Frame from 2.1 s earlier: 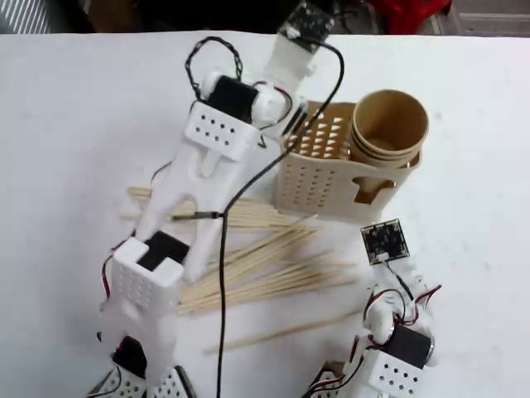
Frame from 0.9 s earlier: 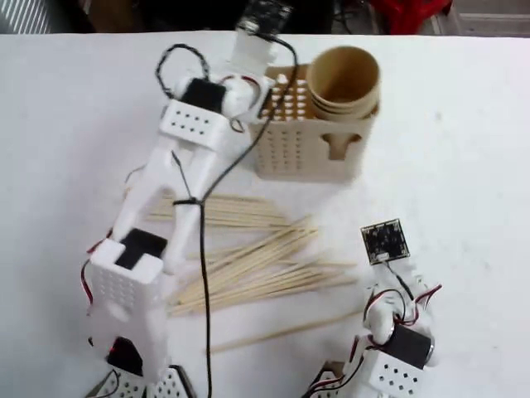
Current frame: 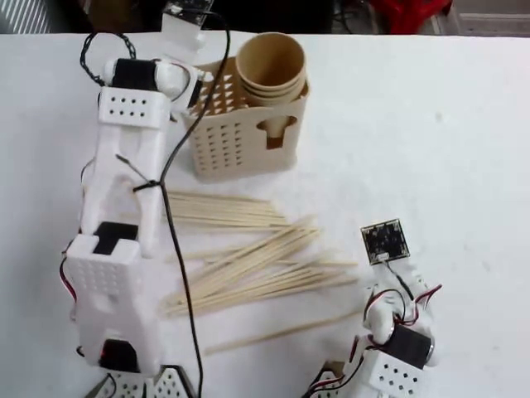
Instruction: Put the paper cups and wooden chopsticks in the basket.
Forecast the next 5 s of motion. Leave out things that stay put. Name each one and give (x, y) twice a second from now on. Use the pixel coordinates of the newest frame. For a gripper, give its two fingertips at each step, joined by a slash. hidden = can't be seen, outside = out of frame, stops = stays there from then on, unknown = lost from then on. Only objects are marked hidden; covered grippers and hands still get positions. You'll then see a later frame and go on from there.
beige plastic basket: (245, 119) (242, 124) (240, 128) (235, 130) (223, 129) stops
stack of brown paper cups: (272, 81) (269, 95) (268, 99) (263, 104) (251, 100) (251, 93) (251, 93) (251, 93) (251, 94) (252, 101) (252, 100)
left gripper: (182, 101)/(194, 102) (182, 105)/(194, 107) (179, 109)/(191, 111) (174, 113)/(186, 115) (155, 106)/(173, 109) (125, 93)/(149, 97) (54, 133)/(75, 136) (46, 163)/(62, 164) (82, 169)/(95, 168) (86, 169)/(99, 167) (90, 169)/(103, 167)
right gripper: (383, 300)/(393, 298) (383, 300)/(393, 298) (383, 300)/(393, 298) (383, 300)/(393, 298) (383, 300)/(393, 298) (381, 297)/(391, 294) (370, 279)/(383, 276) (344, 212)/(364, 207) (289, 121)/(319, 115) (260, 97)/(290, 91) (273, 112)/(301, 105)

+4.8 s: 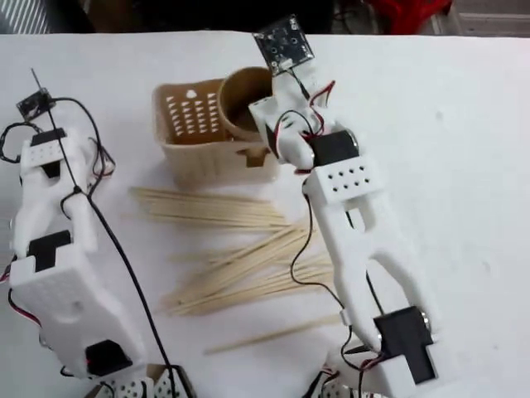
beige plastic basket: (221, 133) (220, 119) (220, 129) stops
stack of brown paper cups: (254, 112) (248, 83) (252, 101) (250, 98) stops
wooden chopstick: (248, 249) (248, 249) (248, 249) (248, 249) (248, 249) (248, 248) (241, 247) (232, 248) (228, 248) (223, 247) (221, 246)
wooden chopstick: (248, 267) (248, 267) (248, 267) (248, 267) (248, 265) (248, 259) (248, 252) stops
right gripper: (267, 114)/(292, 106) (283, 108)/(313, 103) (258, 234)/(267, 216) (250, 284)/(250, 260) (245, 272)/(245, 248) (242, 261)/(243, 245) (236, 251)/(241, 244) (229, 248)/(237, 243) (223, 249)/(233, 243) (217, 249)/(228, 243) (215, 249)/(230, 242)

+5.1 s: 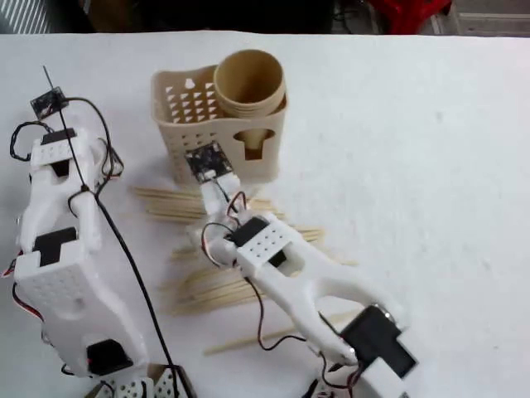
wooden chopstick: (220, 245) (222, 245) (232, 237) (229, 252) (225, 256) (204, 187) (183, 119) (161, 50) (168, 80) (175, 110) (199, 144)
right gripper: (215, 249)/(231, 241) (215, 250)/(234, 243) (229, 242)/(242, 229) (229, 265)/(224, 247) (226, 260)/(225, 253) (201, 187)/(203, 181) (176, 113)/(182, 109) (152, 40)/(160, 36) (187, 113)/(198, 105) (223, 186)/(236, 173) (251, 275)/(253, 255)

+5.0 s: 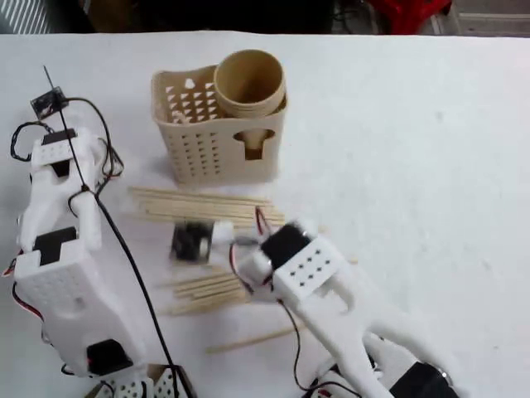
wooden chopstick: (284, 332) (284, 332) (284, 332) (280, 322) (276, 313) (273, 303) (260, 234) (203, 92) (172, 50) (168, 46) (174, 92)
right gripper: (251, 275)/(253, 255) (267, 328)/(264, 308) (272, 347)/(268, 326) (270, 330)/(268, 316) (267, 317)/(267, 308) (263, 306)/(265, 299) (251, 237)/(256, 231) (201, 101)/(211, 97) (156, 34)/(168, 31) (155, 37)/(166, 33) (161, 60)/(182, 54)

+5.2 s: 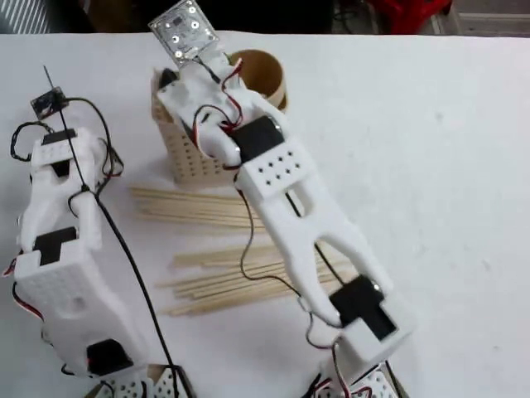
wooden chopstick: (179, 121) (188, 135) stops
wooden chopstick: (265, 279) (265, 279) (265, 279) (265, 277) (264, 270) (268, 258) (234, 189) (197, 99) (176, 55) (179, 68) (181, 75)
right gripper: (166, 73)/(194, 65) (215, 161)/(234, 148) (240, 233)/(248, 216) (254, 286)/(253, 266) (253, 275)/(254, 263) (257, 259)/(259, 251) (243, 204)/(249, 198) (191, 95)/(200, 91) (164, 43)/(175, 41) (171, 63)/(181, 59) (175, 74)/(185, 69)

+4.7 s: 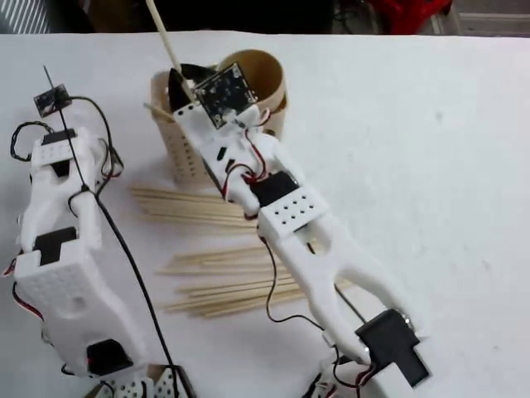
wooden chopstick: (181, 73) (181, 83) (185, 113) stops
right gripper: (174, 70)/(184, 66) (175, 79)/(186, 73) (184, 110)/(201, 97) (228, 197)/(241, 182) (252, 277)/(254, 258) (257, 296)/(258, 277) (257, 295)/(259, 276) (258, 294)/(260, 275) (248, 280)/(248, 260) (248, 265)/(249, 255) (248, 262)/(250, 255)

